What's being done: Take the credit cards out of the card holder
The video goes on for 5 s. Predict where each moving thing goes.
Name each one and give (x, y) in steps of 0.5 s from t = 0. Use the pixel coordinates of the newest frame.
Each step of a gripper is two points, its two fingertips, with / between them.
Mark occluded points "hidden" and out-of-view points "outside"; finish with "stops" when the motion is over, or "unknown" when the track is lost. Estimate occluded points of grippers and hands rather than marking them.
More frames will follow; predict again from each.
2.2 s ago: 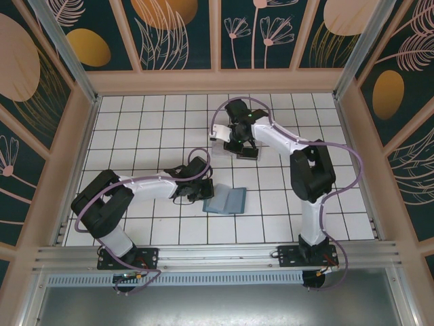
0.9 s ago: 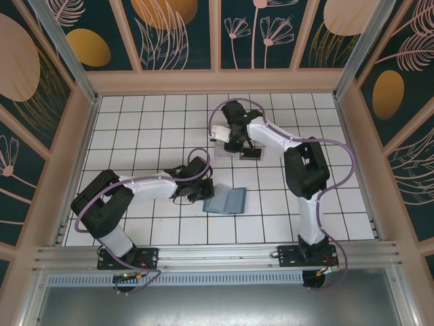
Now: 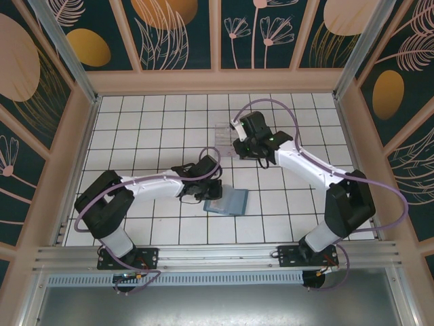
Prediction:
robot's left gripper: (220, 193)/(222, 192) (235, 194)/(236, 194) (233, 194)/(235, 194) (218, 193)/(220, 193) (220, 196)/(222, 196) (233, 198)/(235, 198) (236, 198)/(238, 198) (236, 198)/(238, 198) (236, 198)/(238, 198) (226, 194)/(228, 194) (223, 195)/(225, 195)
robot's right gripper: (237, 143)/(241, 141) (250, 148)/(254, 148) (251, 153)/(254, 153) (248, 155)/(251, 155) (247, 155)/(251, 155) (246, 170)/(249, 170) (242, 195)/(246, 197) (239, 200)/(243, 202) (239, 202)/(239, 202) stops

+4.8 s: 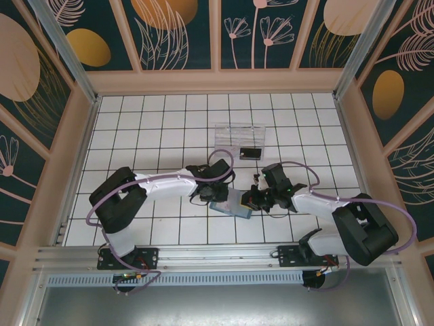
robot's left gripper: (222, 195)/(224, 195) (229, 196)/(230, 196) (243, 195)/(245, 196) (241, 195)/(243, 195) (229, 191)/(231, 191) (225, 192)/(227, 191) (217, 193)/(219, 193) stops
robot's right gripper: (239, 202)/(240, 202) (240, 202)/(241, 202) (254, 180)/(258, 182) (254, 186)/(258, 188) (246, 196)/(250, 198) (237, 192)/(242, 194) (228, 194)/(232, 196) (229, 197)/(233, 199) (229, 197)/(233, 199) (228, 197)/(231, 198) (225, 197)/(228, 198)

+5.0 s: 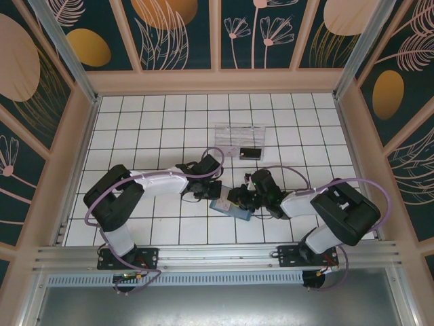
pale pink card: (225, 199) (227, 198) (231, 200) (236, 202) (244, 201) (250, 182) (250, 161) (240, 151) (231, 150) (227, 150) (227, 151)
robot's right gripper: (225, 197)/(228, 198) (228, 196)/(229, 197) (232, 197)/(233, 198) (238, 201)/(239, 201) (244, 202)/(244, 202) (257, 178)/(258, 178) (253, 161)/(253, 161) (236, 149)/(236, 149) (229, 147)/(229, 147) (228, 150)/(228, 149) (229, 144)/(229, 139)

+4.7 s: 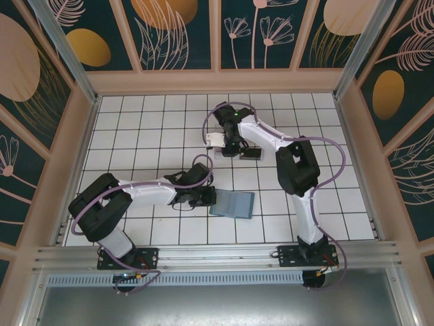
robot's left gripper: (215, 199)/(216, 199) (215, 199)/(216, 199) (214, 201)/(215, 201) (213, 202)/(213, 202) (213, 203)/(214, 203) (213, 203)/(214, 203) (213, 203)/(214, 203) (213, 203)/(214, 203) (213, 203)/(214, 203) (211, 199)/(211, 199) (207, 203)/(207, 203)
robot's right gripper: (227, 152)/(227, 147) (231, 135)/(231, 130) (229, 138)/(232, 136) (222, 184)/(230, 182) (216, 200)/(228, 198) (221, 201)/(229, 200) (228, 199)/(236, 198) (246, 192)/(255, 191) (219, 193)/(227, 192) (217, 196)/(228, 195) (212, 200)/(225, 198)

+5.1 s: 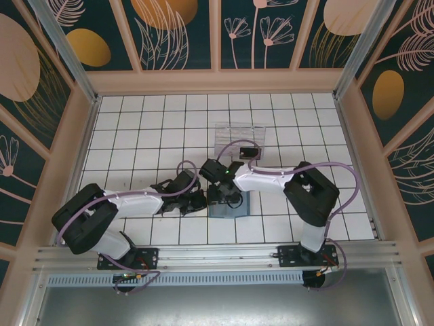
robot's left gripper: (207, 203)/(207, 203) (207, 203)/(207, 203) (207, 203)/(207, 203) (208, 202)/(208, 202) (208, 201)/(208, 201) (206, 198)/(206, 198) (209, 194)/(210, 194) (212, 197)/(212, 197) stops
robot's right gripper: (212, 201)/(225, 198) (213, 201)/(226, 198) (222, 200)/(225, 199) (235, 199)/(240, 198) (249, 197)/(258, 197) (231, 186)/(238, 186) (223, 198)/(228, 198) (228, 201)/(232, 202) (225, 199)/(228, 200) stops

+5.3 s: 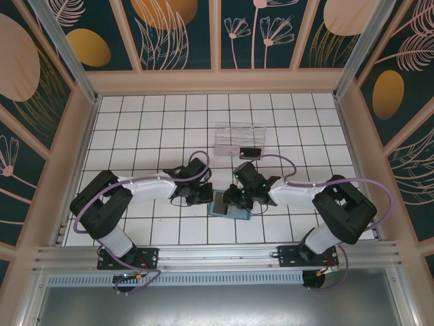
black card: (221, 203) (222, 203) (222, 203) (222, 203) (224, 203) (225, 203) (230, 203) (240, 201) (241, 178) (235, 158) (247, 151)
robot's left gripper: (212, 198)/(213, 198) (212, 198)/(213, 198) (213, 198)/(213, 198) (213, 198)/(213, 198) (213, 198)/(213, 198) (213, 198)/(213, 198) (215, 198)/(215, 198) (215, 197)/(216, 197) (213, 193)/(214, 193) (210, 188)/(211, 188) (207, 186)/(208, 186)
robot's right gripper: (223, 201)/(227, 202) (224, 200)/(228, 201) (226, 202)/(231, 203) (224, 201)/(228, 202) (226, 202)/(228, 203) (227, 201)/(227, 201) (234, 202)/(234, 202) (244, 202)/(245, 202) (244, 171)/(244, 171) (237, 157)/(237, 157) (248, 148)/(248, 148)

